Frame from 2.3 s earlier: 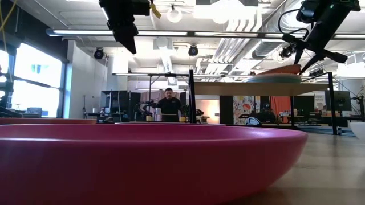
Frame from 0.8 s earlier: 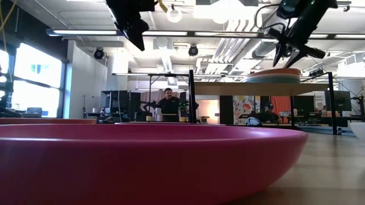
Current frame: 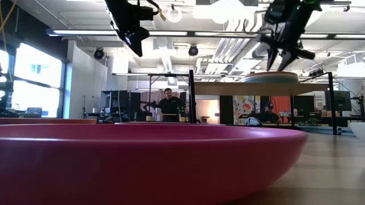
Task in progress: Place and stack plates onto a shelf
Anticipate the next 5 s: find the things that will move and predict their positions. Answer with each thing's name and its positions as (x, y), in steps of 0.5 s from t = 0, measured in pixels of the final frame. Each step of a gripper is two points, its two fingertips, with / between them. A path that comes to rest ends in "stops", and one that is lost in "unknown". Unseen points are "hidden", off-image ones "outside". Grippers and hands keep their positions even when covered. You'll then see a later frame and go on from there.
robot's left gripper: (139, 53)/(142, 56) (136, 54)/(140, 57) (134, 56)/(137, 59) (134, 56)/(137, 59) (122, 67)/(125, 68) (89, 82)/(89, 82) (68, 80)/(60, 79) (66, 72)/(51, 68) (28, 101)/outside (14, 124)/outside (11, 141)/outside
robot's right gripper: (268, 71)/(275, 74) (243, 57)/(249, 61) (237, 75)/(244, 78) (248, 78)/(256, 80) (234, 55)/(240, 58) (226, 29)/(231, 34) (227, 24)/(232, 29) (226, 17)/(232, 23) (228, 18)/(234, 24) stops

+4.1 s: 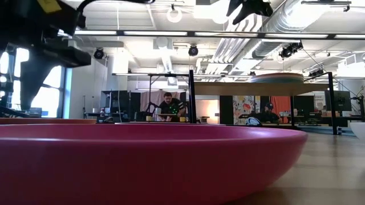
beige plate: hidden hidden hidden (29, 110) (91, 77) (144, 56) (169, 46) (175, 41) (192, 42) (219, 46) (242, 51)
robot's left gripper: (23, 109)/outside (13, 129)/outside (6, 143)/outside (28, 108)/(27, 108) (100, 57)/(99, 57) (134, 44)/(134, 44) (149, 40)/(149, 40) (157, 36)/(157, 36) (158, 36)/(160, 35) (160, 16)/(163, 15) (156, 19)/(159, 18)
robot's right gripper: (228, 18)/(234, 24) (230, 19)/(235, 25) (230, 19)/(235, 25) (232, 19)/(237, 25) (236, 19)/(241, 26) (209, 12)/(214, 19) (197, 28)/(203, 33) (201, 32)/(202, 32) (202, 34)/(203, 34) (229, 39)/(229, 39) (265, 44)/(265, 45)

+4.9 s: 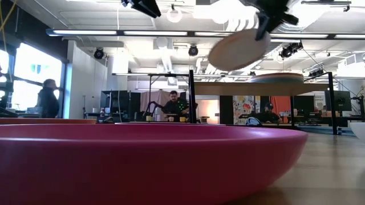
beige plate: (240, 50) (253, 57) (266, 65) (277, 71) (276, 72) (276, 72) stops
robot's left gripper: (156, 18)/(160, 17) (154, 21)/(158, 21) (153, 22)/(156, 22) (152, 23)/(156, 22) (149, 26)/(153, 25) (149, 26)/(153, 25) (151, 24)/(155, 23) (151, 24)/(155, 23) (123, 48)/(127, 48) (93, 86)/(97, 85) (48, 112)/(51, 113)
robot's right gripper: (258, 41)/(258, 41) (289, 50)/(289, 50) (297, 66)/(297, 66) (294, 68)/(298, 69) (288, 66)/(295, 70) (294, 60)/(301, 65) (293, 60)/(300, 65) (290, 68)/(298, 72) (266, 34)/(270, 41) (259, 22)/(262, 30) (260, 26)/(263, 33)

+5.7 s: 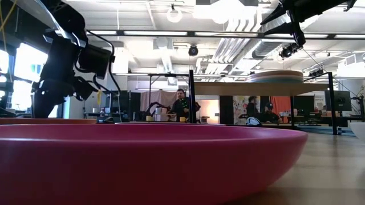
red-orange plate: (43, 124) (91, 105) (131, 83) (158, 57) (179, 37) (181, 39) (184, 39) (197, 45) (212, 58) (220, 71) (221, 73)
robot's left gripper: (36, 126)/(37, 126) (71, 111)/(71, 111) (122, 68)/(122, 68) (147, 41)/(147, 41) (157, 36)/(157, 36) (158, 37)/(158, 37) (163, 35)/(165, 34) (165, 33)/(169, 30) stops
robot's right gripper: (260, 26)/(263, 33) (260, 25)/(263, 33) (250, 12)/(251, 21) (224, 19)/(226, 25) (206, 22)/(209, 25) (203, 30)/(204, 30) (206, 34)/(206, 34) (217, 40)/(217, 40) (237, 53)/(237, 53) (242, 66)/(242, 66) (240, 71)/(240, 71)

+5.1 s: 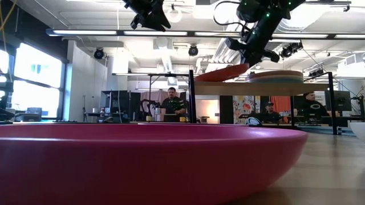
robot's left gripper: (166, 31)/(170, 28) (166, 31)/(170, 29) (166, 31)/(170, 28) (165, 32)/(170, 29) (164, 34)/(169, 31) (163, 40)/(166, 36) (156, 63)/(160, 58) (159, 55)/(162, 48) (156, 41)/(157, 31) (152, 35)/(153, 24) (153, 36)/(154, 25)
robot's right gripper: (240, 73)/(240, 73) (247, 76)/(247, 76) (240, 75)/(240, 75) (243, 78)/(243, 78) (241, 77)/(245, 78) (227, 59)/(232, 62) (219, 29)/(222, 34) (257, 5)/(258, 14) (342, 20)/(329, 32) (362, 92)/(340, 95) (349, 100)/(326, 101)

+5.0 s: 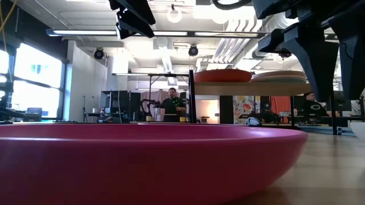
white plate: (360, 130) (360, 130) (362, 130) (350, 138) (355, 134) (355, 136) (355, 136) (355, 136) (356, 135) (352, 136) (339, 121)
robot's left gripper: (153, 36)/(154, 25) (153, 37)/(153, 27) (153, 37)/(153, 27) (153, 37)/(153, 27) (151, 38)/(152, 28) (146, 42)/(146, 33) stops
robot's right gripper: (349, 100)/(326, 101) (363, 121)/(338, 120) outside/(357, 135) (356, 133)/(355, 133) (356, 100)/(356, 100) (358, 93)/(358, 93) (358, 89)/(336, 95) outside/(359, 128) outside outside (342, 92)/(342, 92)

